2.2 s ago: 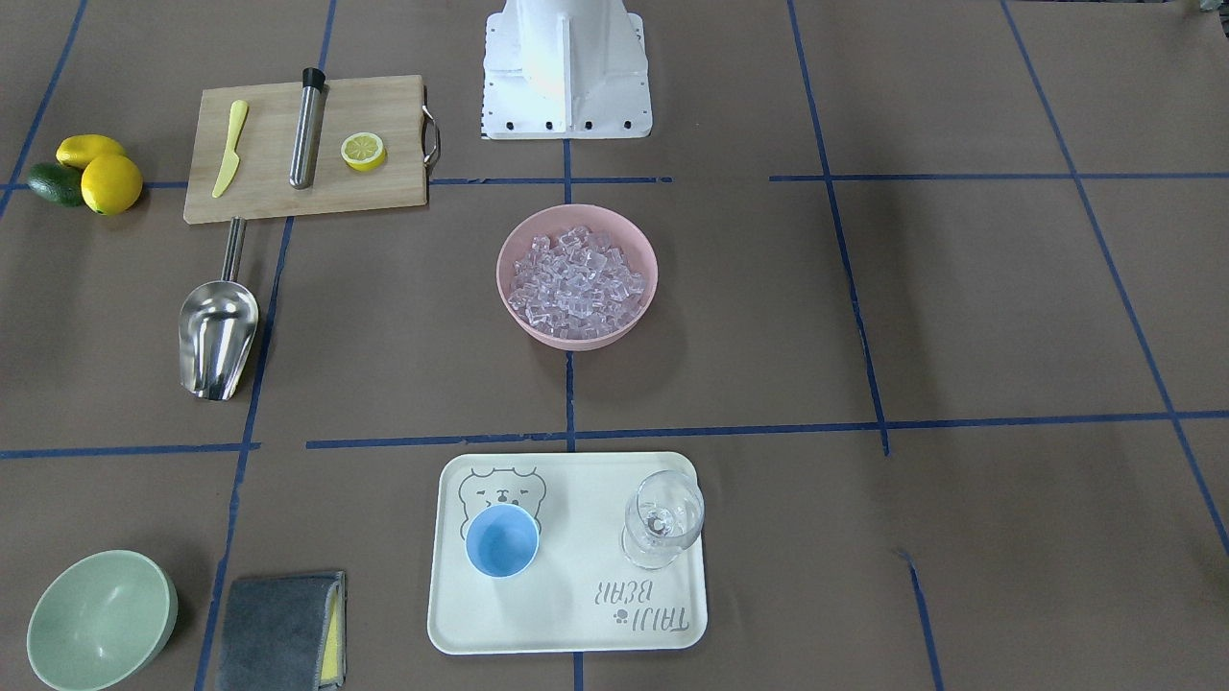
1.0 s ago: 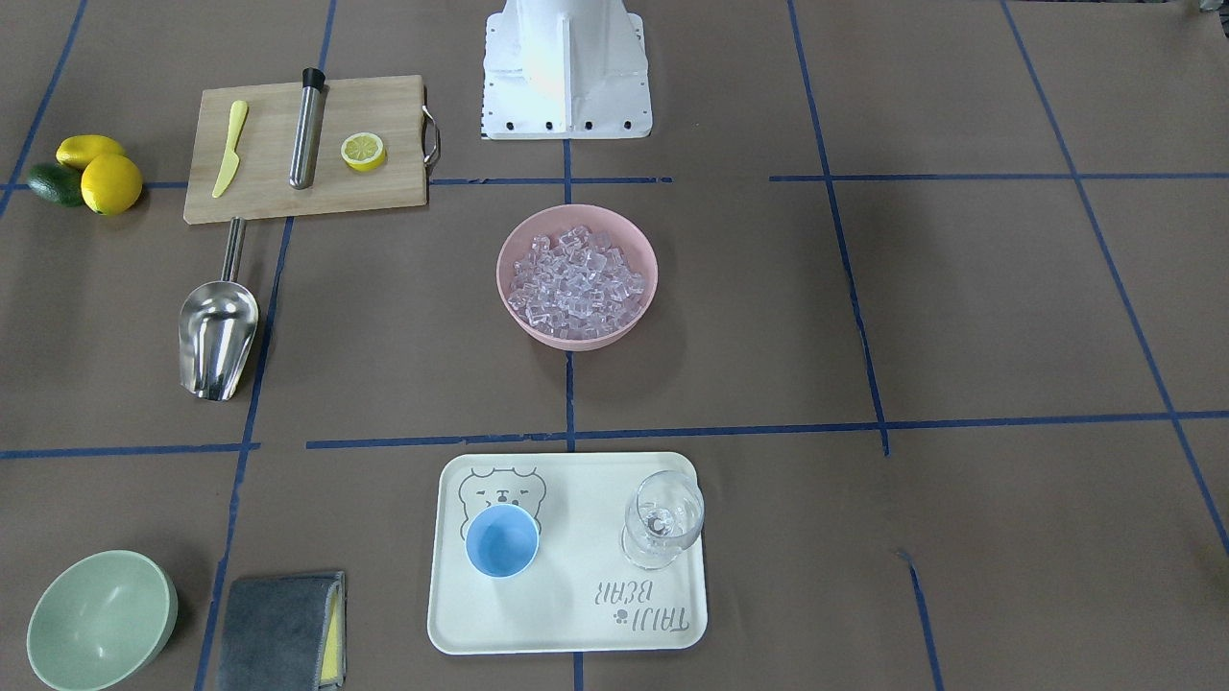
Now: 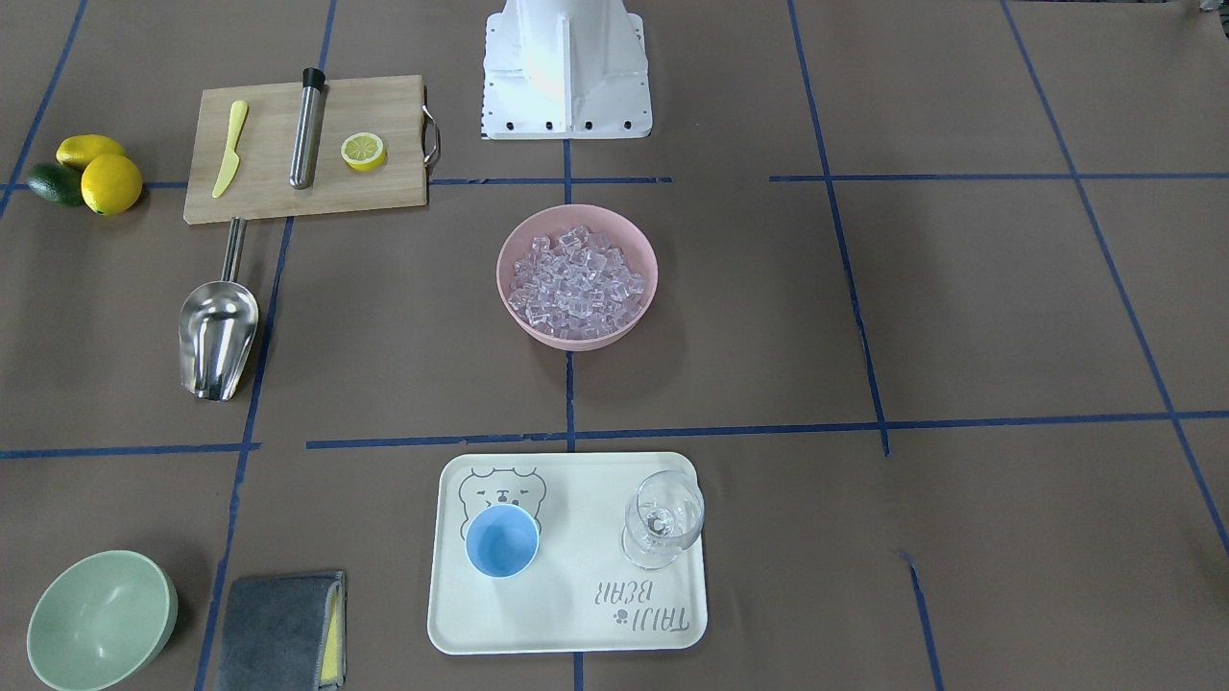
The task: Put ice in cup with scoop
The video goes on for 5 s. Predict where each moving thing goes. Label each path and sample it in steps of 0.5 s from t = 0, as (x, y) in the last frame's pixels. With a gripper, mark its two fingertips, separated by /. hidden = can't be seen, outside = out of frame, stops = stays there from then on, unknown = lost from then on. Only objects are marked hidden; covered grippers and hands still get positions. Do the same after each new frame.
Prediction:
robot's left gripper: outside (1114, 367)/(1043, 301) (909, 354)/(872, 288) (775, 335)/(759, 274) (716, 330)/(706, 273) (668, 325)/(660, 270) (655, 318)/(649, 264) (653, 319)/(646, 265) stops
robot's right gripper: outside outside outside (65, 268)/outside (162, 250)/(86, 259) (206, 242)/(133, 248) (215, 239)/(143, 244) (251, 242)/(182, 241) (274, 245)/(207, 239) (270, 249)/(209, 243) (261, 250)/(222, 247)

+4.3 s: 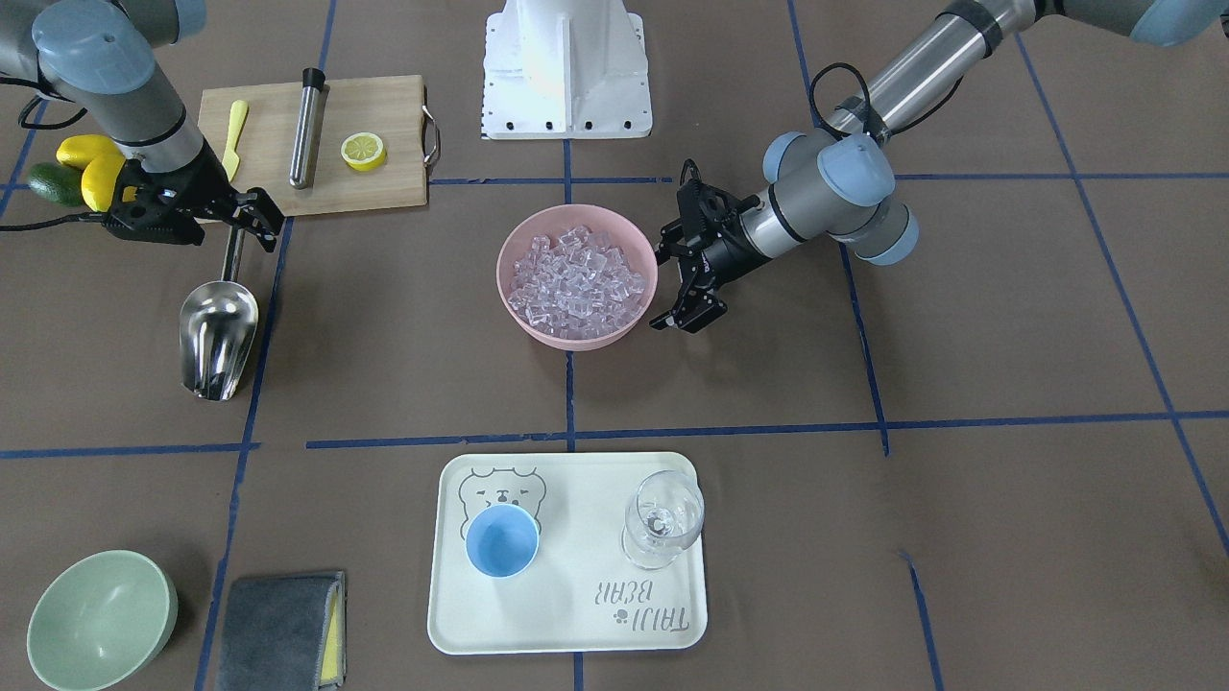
metal ice scoop: (219, 326) (219, 326) (219, 326) (230, 324) (256, 314) (290, 300) (325, 285) (376, 244) (434, 190) (464, 201) (486, 209)
robot's right gripper: (271, 247)/(206, 241) (266, 250)/(213, 245) (251, 246)/(236, 246) (253, 244)/(238, 244) (260, 249)/(244, 252) (257, 244)/(242, 250) (274, 222)/(258, 229) (333, 175)/(319, 184) (360, 122)/(348, 132) (386, 118)/(374, 127) (421, 133)/(409, 143)

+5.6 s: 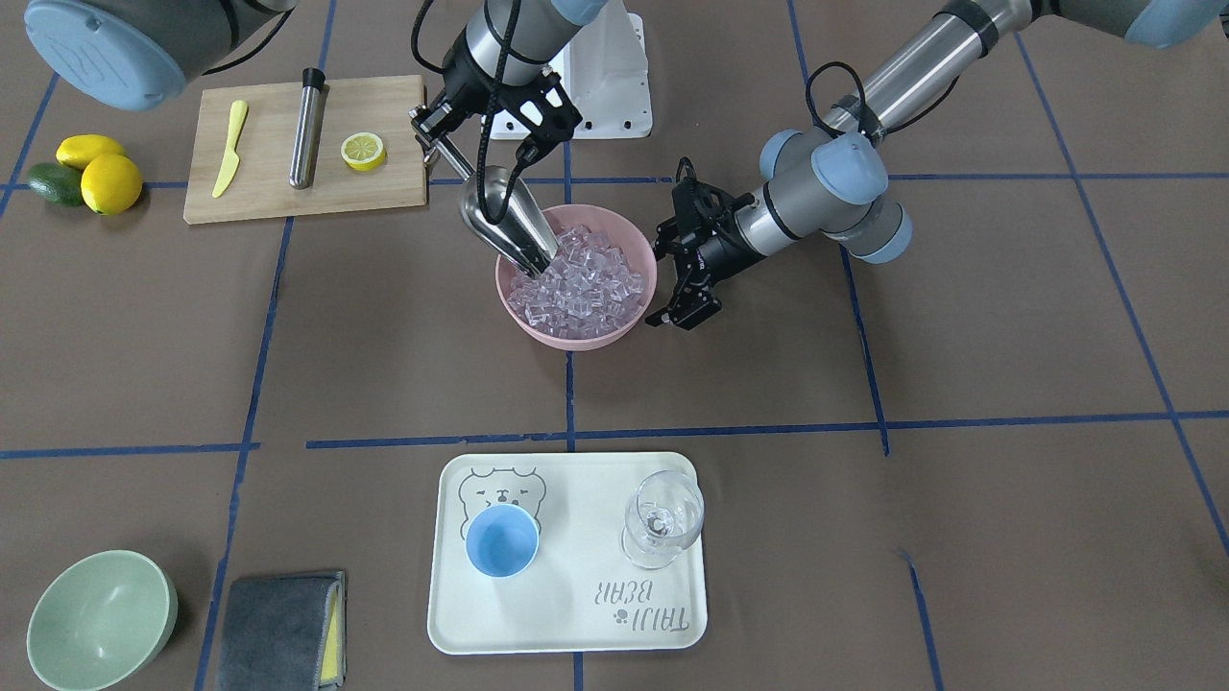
metal ice scoop: (503, 213) (517, 216) (531, 220) (544, 224) (551, 231) (558, 238) (556, 241) (547, 240) (539, 238) (494, 284) (446, 347)
small batch of clear ice cubes: (578, 276) (579, 275) (581, 274) (582, 273) (587, 274) (591, 276) (588, 274) (578, 270) (568, 266) (512, 304) (451, 359)
robot's right gripper: (436, 134)/(425, 142) (452, 136)/(442, 145) (463, 146)/(454, 155) (480, 162)/(470, 171) (487, 177)/(478, 186) (491, 191)/(482, 200) (475, 189)/(466, 199) (470, 186)/(460, 196) (470, 180)/(458, 189) (440, 212)/(425, 220) (394, 266)/(376, 274)

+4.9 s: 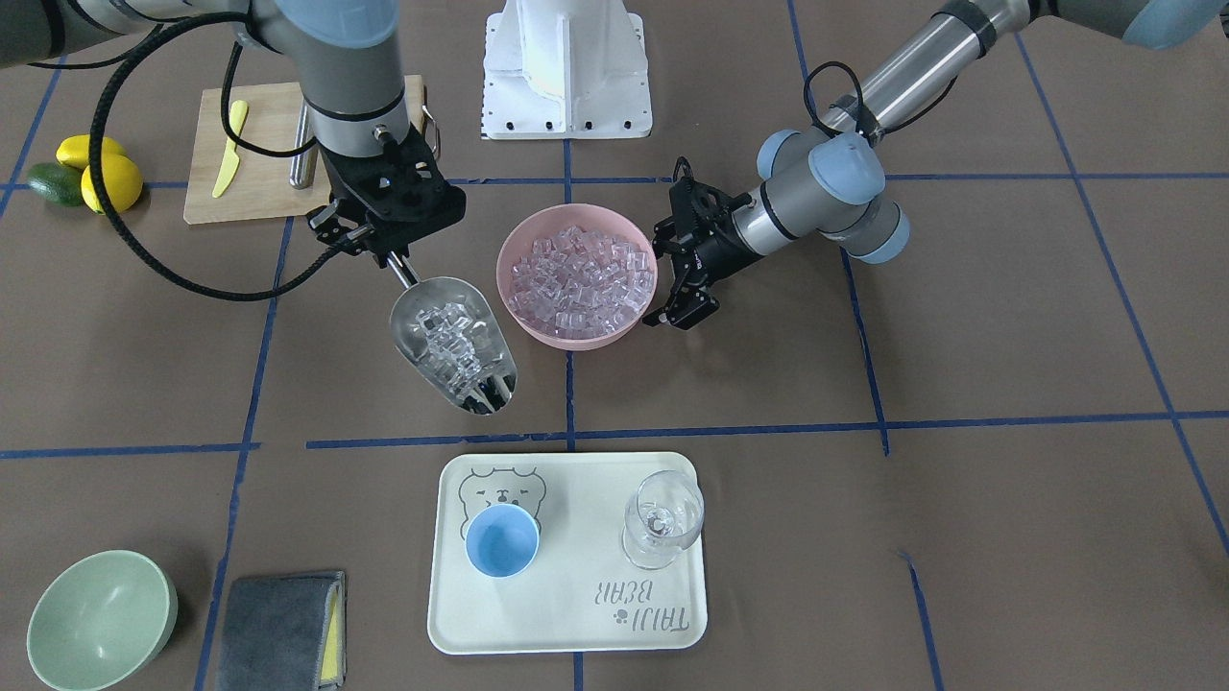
metal ice scoop: (447, 336) (440, 383) (433, 431) (427, 473) (428, 478) (427, 478) (426, 478) (410, 466) (386, 448) (362, 429) (281, 353)
small batch of clear ice cubes: (453, 347) (446, 394) (439, 440) (434, 482) (447, 497) (487, 531) (505, 547) stops
robot's right gripper: (403, 253)/(386, 260) (372, 319)/(354, 328) (359, 368)/(341, 378) (353, 357)/(336, 368) (346, 353)/(329, 366) (341, 352)/(324, 365) (340, 352)/(322, 365) (340, 352)/(323, 365) (335, 345)/(317, 358) (315, 292)/(293, 302) (267, 203)/(244, 206)

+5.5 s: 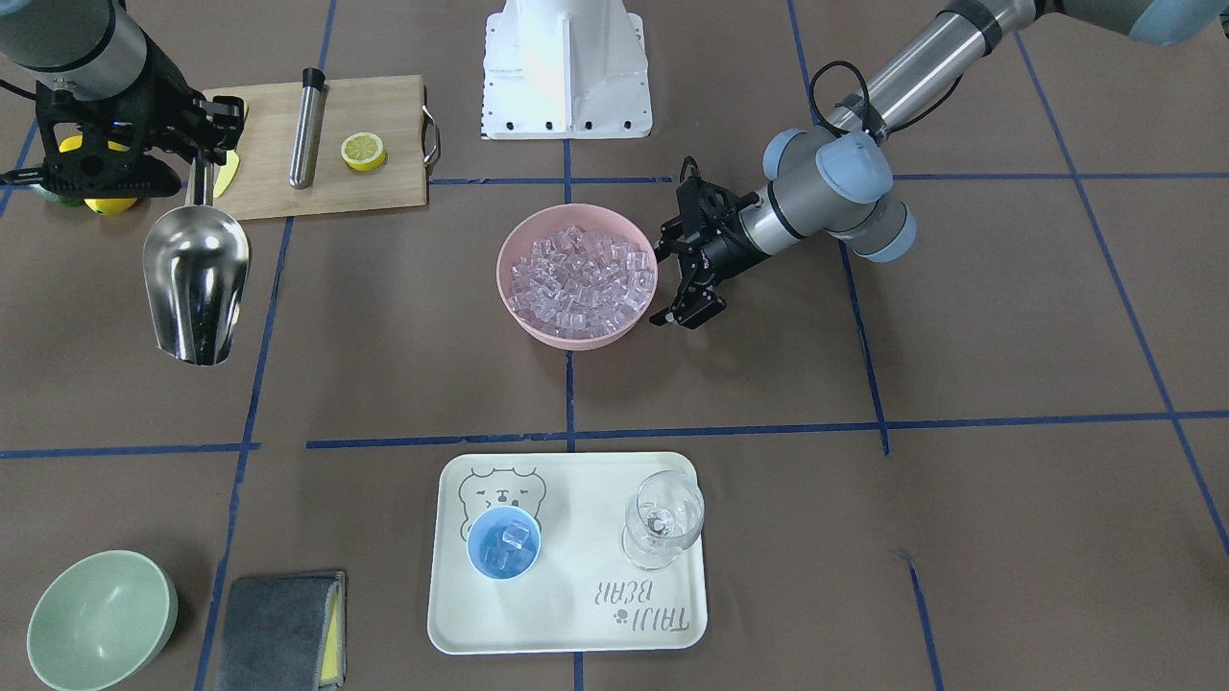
metal ice scoop: (196, 273) (203, 285) (209, 297) (215, 307) stops
robot's left gripper: (652, 323)/(643, 269) (652, 323)/(643, 269) (652, 322)/(643, 269) (653, 323)/(644, 269) (653, 323)/(644, 269) (653, 323)/(644, 269) (652, 322)/(643, 269) (656, 323)/(647, 269) (667, 325)/(657, 271) (720, 355)/(700, 300) (832, 402)/(789, 346)
robot's right gripper: (223, 156)/(202, 157) (216, 179)/(198, 179) (235, 211)/(219, 210) (247, 226)/(232, 225) (248, 229)/(234, 228) (263, 232)/(218, 231) (252, 239)/(183, 239) (120, 260)/(36, 270) outside outside outside

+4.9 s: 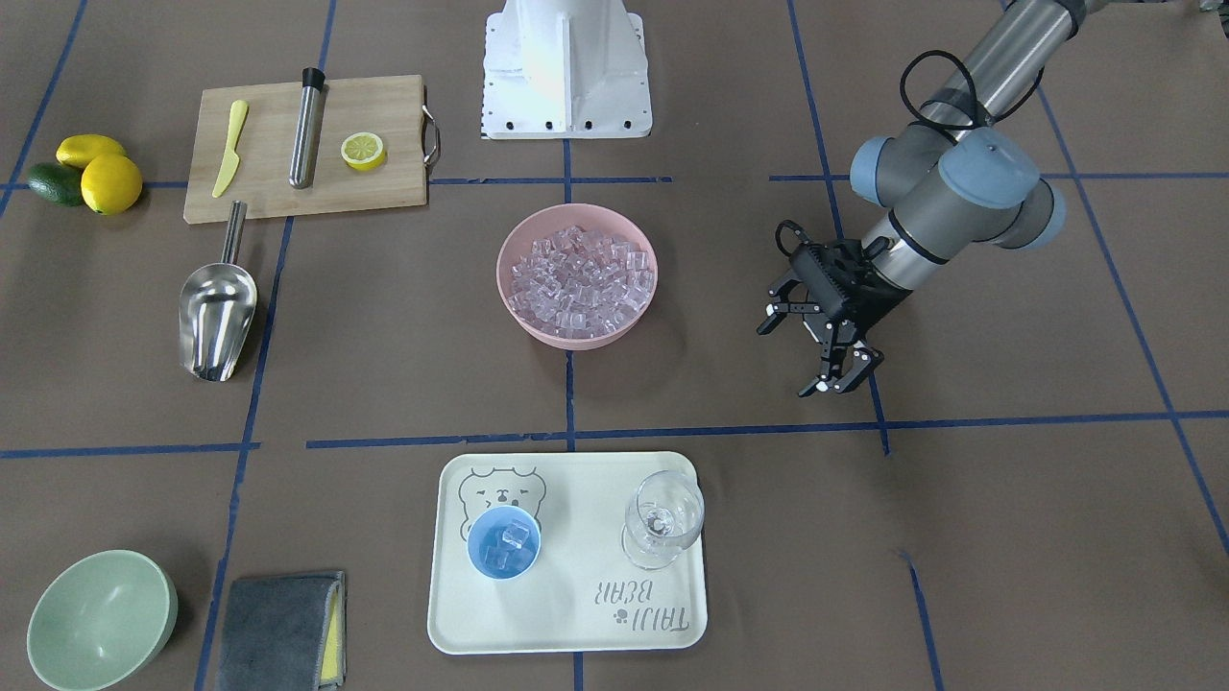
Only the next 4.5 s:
robot's left gripper: (801, 394)/(764, 337) (975, 413)/(906, 361) outside/(1156, 361) outside outside outside outside stops

